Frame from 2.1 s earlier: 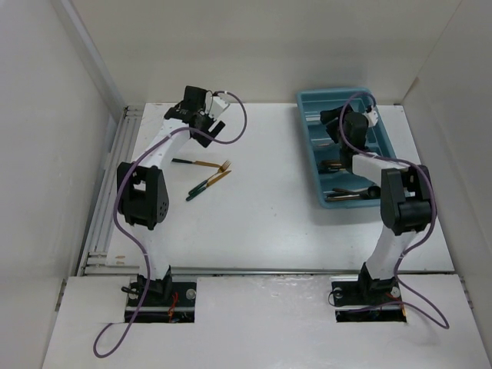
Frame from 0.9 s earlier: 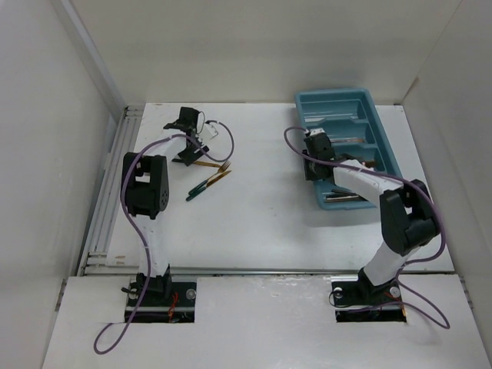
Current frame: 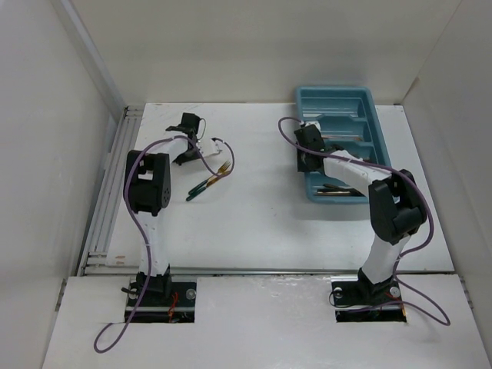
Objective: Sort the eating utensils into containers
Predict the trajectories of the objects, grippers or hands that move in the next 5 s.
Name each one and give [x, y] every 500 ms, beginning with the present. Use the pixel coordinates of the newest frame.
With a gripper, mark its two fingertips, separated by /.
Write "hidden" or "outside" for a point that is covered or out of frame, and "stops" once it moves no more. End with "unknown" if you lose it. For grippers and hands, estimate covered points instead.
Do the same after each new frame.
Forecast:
gold knife with dark green handle: [197, 157] [210, 140] [211, 136] [211, 136] [212, 137] [233, 122] [305, 84] [340, 119] [334, 129] [327, 138] [327, 138]
robot's left gripper: [179, 159]/[179, 161] [198, 137]/[199, 138] [285, 105]/[290, 115] [186, 119]/[205, 135] [202, 140]/[207, 143] [212, 139]/[214, 140] [317, 91]/[319, 94] [324, 123]/[326, 125] [315, 114]/[327, 135] [230, 106]/[248, 122] [194, 176]/[203, 183]
robot's right gripper: [301, 167]/[307, 166] [292, 143]/[316, 142] [355, 124]/[390, 125] [319, 144]/[346, 131] [316, 142]/[343, 128] [320, 138]/[349, 124] [345, 143]/[379, 133] [393, 157]/[435, 154] [398, 158]/[442, 155] [354, 148]/[390, 136] [298, 157]/[325, 139]

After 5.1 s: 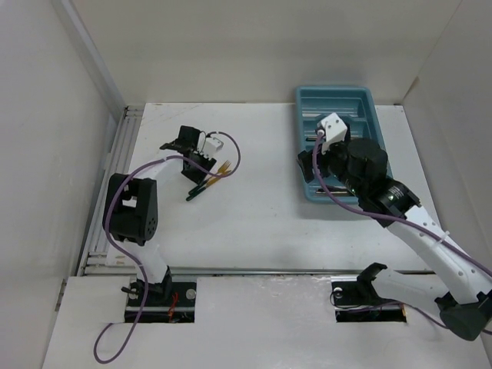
gold fork with dark green handle: [209, 178] [208, 175] [204, 165] [224, 136] hidden [332, 164] stops
gold knife with dark green handle: [208, 185] [208, 185] [208, 185] [208, 185] hidden [208, 185] [208, 185] [208, 183] [266, 122] [320, 103] [330, 131]
robot's left gripper: [194, 175]/[202, 181] [196, 179]/[201, 183] [196, 171]/[198, 172] [236, 134]/[238, 136] [324, 147]/[326, 150] [314, 133]/[327, 156] [205, 148]/[222, 170] [194, 185]/[203, 196] [226, 150]/[228, 152] [334, 109]/[336, 111] [313, 126]/[315, 129]
robot's right gripper: [298, 157]/[324, 139] [309, 151]/[339, 136] [319, 148]/[350, 133] [325, 147]/[358, 132] [342, 151]/[378, 138] [351, 154]/[388, 143] [314, 152]/[343, 134] [304, 149]/[332, 129] [312, 144]/[342, 125] [352, 137]/[391, 123] [368, 138]/[410, 124]

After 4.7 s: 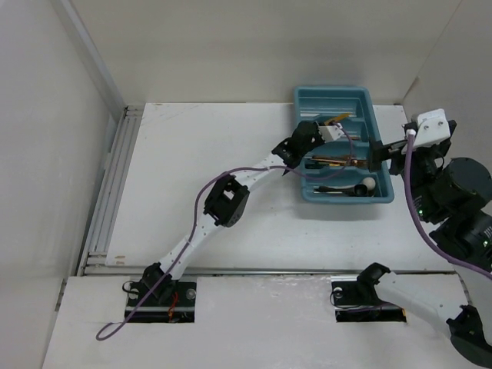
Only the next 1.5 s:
gold knife with dark green handle: [328, 122] [331, 138] stops
robot's left gripper: [316, 128]/[317, 130] [307, 114]/[320, 135] [282, 74]/[307, 91] [103, 109]/[138, 103]
robot's right gripper: [370, 134]/[413, 122] [368, 140]/[409, 126] [369, 131]/[411, 120] [377, 117]/[421, 113]

